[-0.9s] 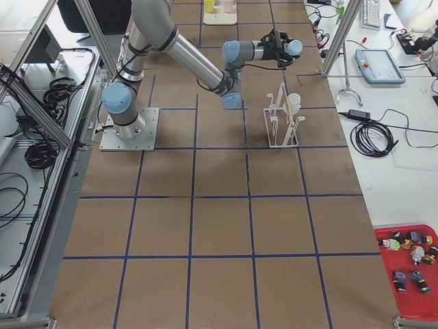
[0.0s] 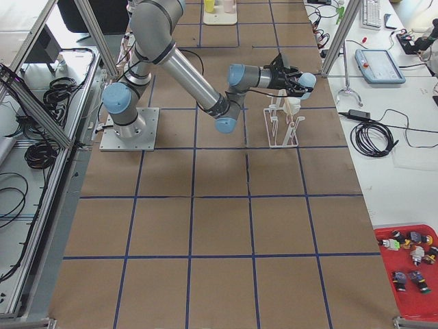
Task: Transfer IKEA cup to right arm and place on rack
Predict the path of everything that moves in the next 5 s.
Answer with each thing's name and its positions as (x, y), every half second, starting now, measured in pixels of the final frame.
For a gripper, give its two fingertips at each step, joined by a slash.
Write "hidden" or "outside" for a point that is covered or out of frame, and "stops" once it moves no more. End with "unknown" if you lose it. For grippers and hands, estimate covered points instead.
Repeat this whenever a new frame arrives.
light blue cup: (306, 85) (308, 97) (310, 110) (306, 118) (300, 124) stops
robot's right gripper: (310, 77)/(313, 89) (316, 93)/(319, 105) (316, 104)/(319, 116) (311, 107)/(314, 119) (309, 108)/(312, 122) (308, 105)/(311, 122) (311, 97)/(314, 114) (310, 88)/(314, 105) (301, 89)/(305, 105) (290, 87)/(293, 104) (281, 81)/(282, 99)

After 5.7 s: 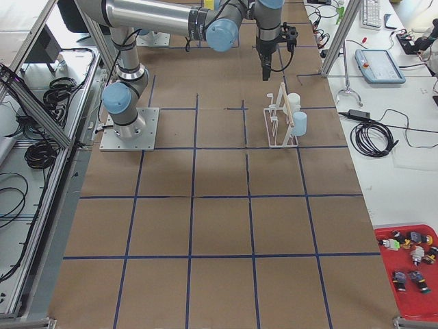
robot's right gripper: (265, 62)/(265, 80) (252, 51)/(251, 66) (242, 42)/(240, 57) (237, 39)/(236, 54) (234, 36)/(234, 51) (226, 40)/(227, 53) (220, 43)/(220, 56) stops

